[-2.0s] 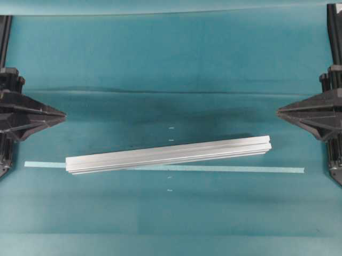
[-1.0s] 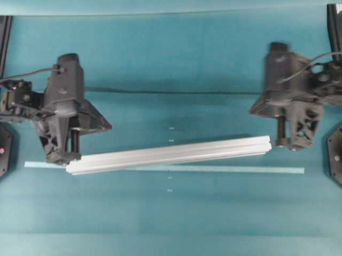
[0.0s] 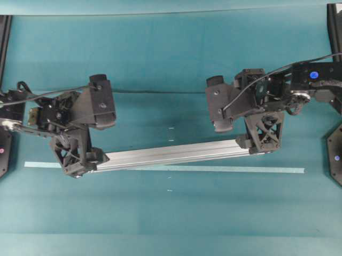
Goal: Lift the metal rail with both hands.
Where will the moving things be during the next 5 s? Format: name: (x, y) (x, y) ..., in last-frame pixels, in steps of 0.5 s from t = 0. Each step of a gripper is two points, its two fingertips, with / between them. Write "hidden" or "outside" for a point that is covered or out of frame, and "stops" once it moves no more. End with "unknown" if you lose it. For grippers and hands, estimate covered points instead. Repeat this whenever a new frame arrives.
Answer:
silver metal rail: (169, 155) (169, 155) (169, 155) (169, 155) (169, 155) (169, 155) (169, 155) (169, 154) (169, 137) (171, 118) (172, 99)
robot's left gripper: (106, 127)/(112, 163) (113, 133)/(119, 166) (116, 139)/(121, 171) (117, 144)/(121, 176) (114, 147)/(117, 179) (116, 152)/(118, 176) (119, 160)/(119, 171) (120, 159)/(121, 170) (117, 142)/(118, 155) (106, 111)/(107, 126) (99, 85)/(101, 102)
robot's right gripper: (237, 145)/(228, 109) (238, 152)/(230, 117) (237, 160)/(229, 127) (235, 166)/(227, 133) (238, 167)/(231, 135) (236, 164)/(231, 139) (237, 158)/(235, 146) (239, 156)/(236, 143) (250, 140)/(247, 126) (265, 122)/(262, 105) (279, 104)/(277, 85)

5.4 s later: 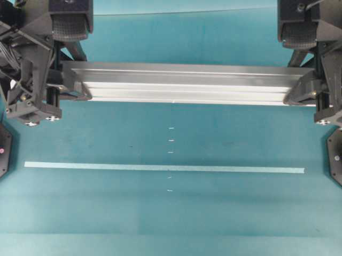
silver metal rail: (174, 84) (174, 100) (175, 117) (175, 134) (174, 149) (172, 154) (171, 156) (171, 156) (172, 156) stops
robot's left gripper: (101, 76)/(102, 94) (102, 79)/(103, 97) (112, 110)/(113, 124) (117, 126)/(118, 138) (116, 143)/(116, 155) (116, 146)/(117, 158) (116, 148)/(116, 160) (119, 149)/(119, 161) (122, 150)/(122, 161) (125, 139)/(128, 170) (123, 139)/(126, 171)
robot's right gripper: (282, 105)/(281, 86) (281, 106)/(281, 87) (260, 133)/(260, 117) (249, 152)/(248, 138) (242, 165)/(241, 151) (239, 170)/(238, 156) (236, 171)/(235, 158) (237, 171)/(236, 158) (237, 170)/(236, 157) (239, 180)/(236, 147) (235, 177)/(233, 144)

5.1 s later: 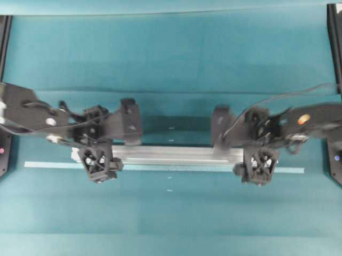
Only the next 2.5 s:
robot's left gripper: (121, 138)/(124, 170) (112, 128)/(115, 162) (100, 112)/(102, 149) (78, 95)/(79, 134) (68, 87)/(68, 127) (70, 83)/(70, 124)
robot's right gripper: (233, 173)/(233, 140) (234, 151)/(237, 115) (242, 143)/(245, 106) (261, 126)/(263, 85) (282, 111)/(285, 69) (281, 111)/(284, 69)

